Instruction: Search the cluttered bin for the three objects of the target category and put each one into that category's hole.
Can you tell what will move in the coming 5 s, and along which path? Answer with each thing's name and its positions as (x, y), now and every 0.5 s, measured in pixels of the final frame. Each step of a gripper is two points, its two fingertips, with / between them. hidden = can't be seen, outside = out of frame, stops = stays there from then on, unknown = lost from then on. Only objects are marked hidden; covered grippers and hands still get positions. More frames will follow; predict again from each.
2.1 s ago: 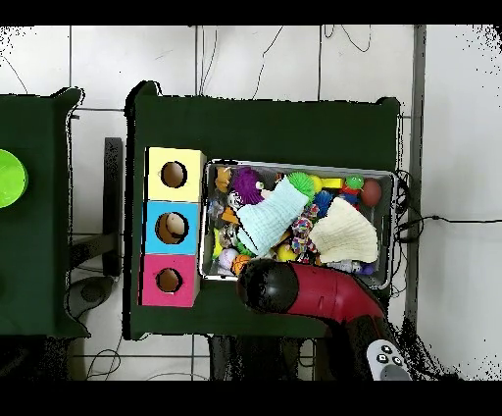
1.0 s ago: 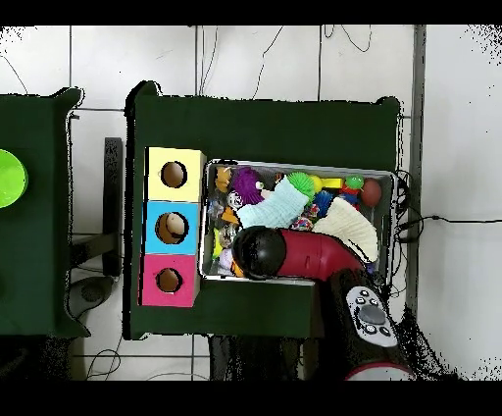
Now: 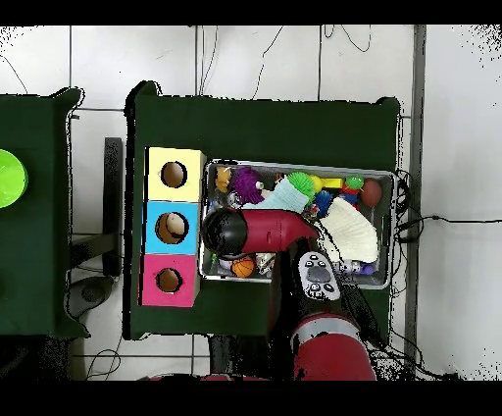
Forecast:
gripper: (228, 232)/(242, 229) (222, 228)/(235, 225) (220, 211)/(234, 208) (221, 199)/(235, 196) (222, 198)/(236, 195) (222, 191)/(237, 188) (222, 176)/(237, 174) (223, 171)/(238, 169) (227, 167)/(241, 165) stops

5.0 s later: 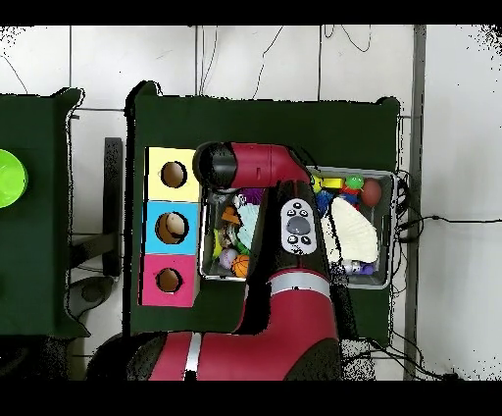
gripper: (226, 164)/(241, 162) (226, 165)/(241, 163) (225, 174)/(239, 172) (223, 189)/(237, 187) (222, 184)/(236, 183) (229, 184)/(229, 184) (228, 184)/(228, 184) (224, 194)/(224, 194) (229, 197)/(229, 197) (226, 202)/(226, 202) (211, 214)/(211, 214)

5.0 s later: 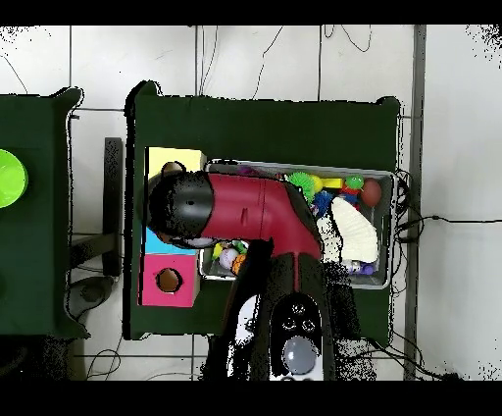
small orange-brown plush doll: hidden hidden hidden (186, 279) (167, 288) (134, 284) (117, 286) (107, 291) (114, 298) (136, 300) (149, 303)
gripper: (211, 214)/(211, 214) (197, 248)/(197, 248) (194, 264)/(194, 264) (183, 281)/(183, 281) (168, 298)/(168, 298) (149, 286)/(149, 286) (126, 283)/(126, 283) (110, 293)/(110, 293) (120, 303)/(120, 303) (144, 304)/(144, 304) (152, 306)/(152, 306)

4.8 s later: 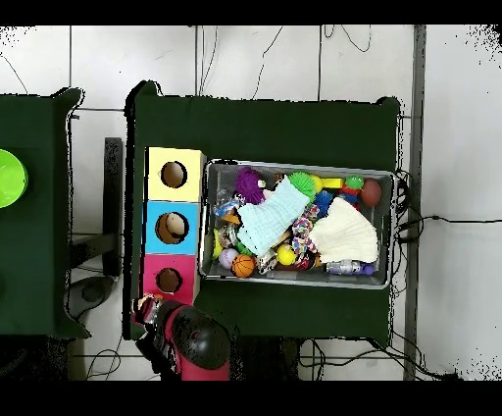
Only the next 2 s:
small orange-brown plush doll: (148, 303) (152, 302) (153, 300) (149, 296) (146, 291)
gripper: (153, 306)/(153, 306) (155, 306)/(155, 306) (157, 301)/(157, 301) (156, 296)/(156, 296) (153, 287)/(153, 287)

